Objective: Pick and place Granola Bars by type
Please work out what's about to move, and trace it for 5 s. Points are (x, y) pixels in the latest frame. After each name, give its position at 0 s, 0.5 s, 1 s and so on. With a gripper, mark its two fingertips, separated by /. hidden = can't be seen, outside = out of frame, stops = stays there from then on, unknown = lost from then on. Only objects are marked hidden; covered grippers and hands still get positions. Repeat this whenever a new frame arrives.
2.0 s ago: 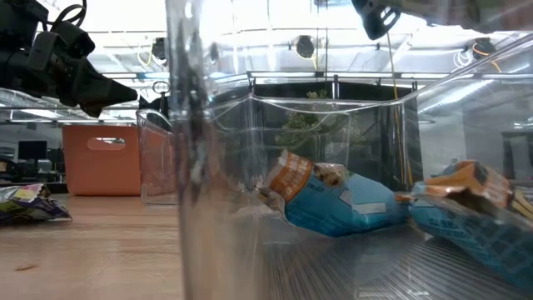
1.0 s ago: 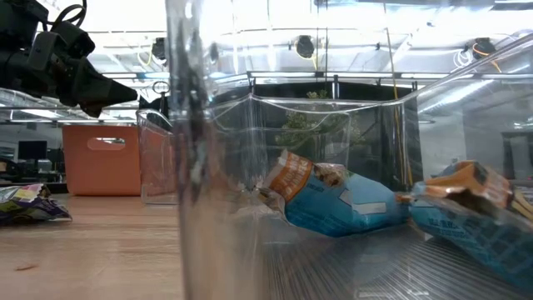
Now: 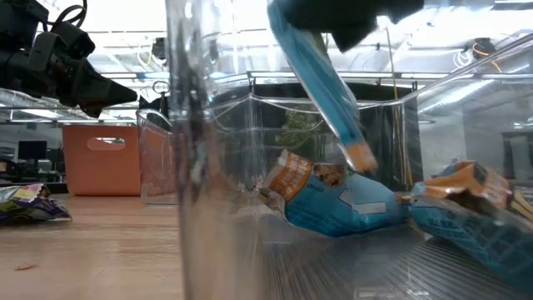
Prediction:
blue and orange granola bar: (321, 80) (324, 84) (324, 89) (318, 98) (343, 147) (375, 163) stops
robot's right gripper: (270, 29)/(270, 29) (277, 26)/(276, 29) (274, 25)/(273, 28) (270, 24)/(266, 44) (268, 16)/(264, 37) outside/(320, 0) outside/(451, 18) (493, 141)/(493, 154) (496, 159)/(496, 177) (499, 197)/(497, 211) (496, 196)/(494, 201)

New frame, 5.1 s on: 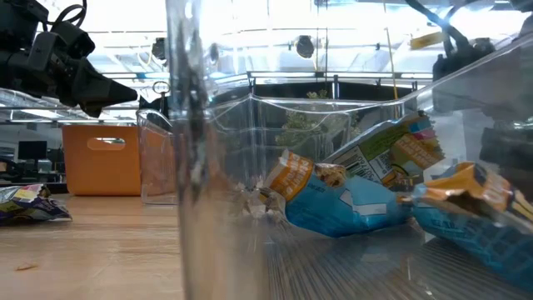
green Chewy granola bar: hidden hidden hidden (448, 163) (444, 159) (435, 141) (425, 115) (458, 73) (500, 35) hidden hidden
robot's right gripper: (498, 199)/(497, 202) (515, 211)/(514, 211) outside (467, 165)/(466, 165) (444, 159)/(444, 159) (416, 118)/(416, 118) (401, 99)/(401, 99) (420, 53)/(420, 53) outside outside outside

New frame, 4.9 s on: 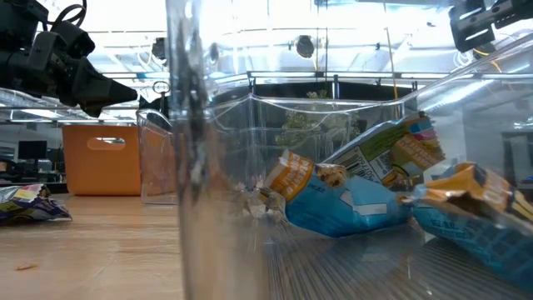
green Chewy granola bar: hidden hidden hidden hidden hidden hidden hidden (479, 8) (472, 18) (417, 78) (417, 115)
robot's right gripper: outside outside outside outside outside outside outside outside outside (294, 29)/(294, 29) (323, 77)/(323, 77)

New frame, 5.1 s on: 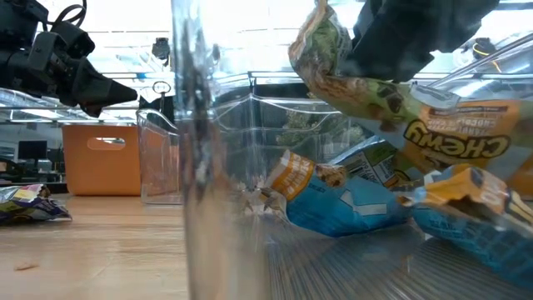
blue and orange granola bar: (377, 168) (377, 172) (377, 180) hidden hidden hidden hidden hidden hidden hidden hidden
green Chewy granola bar: (421, 121) (416, 129) (408, 150) stops
robot's right gripper: (323, 77)/(323, 77) (326, 70)/(319, 79) outside (407, 28)/(395, 38) (397, 75)/(392, 81) (400, 89)/(395, 94) (405, 95)/(401, 99) (410, 93)/(405, 97) stops

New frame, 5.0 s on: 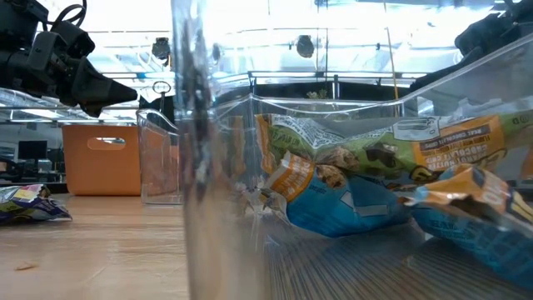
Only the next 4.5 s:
robot's left gripper: (138, 95)/(137, 94) (138, 95)/(137, 94) (138, 95)/(137, 93) (137, 97)/(136, 95) (139, 90)/(138, 88) (140, 83)/(139, 81) (139, 73)/(137, 71) (125, 86)/(122, 84) (96, 70)/(96, 69) outside

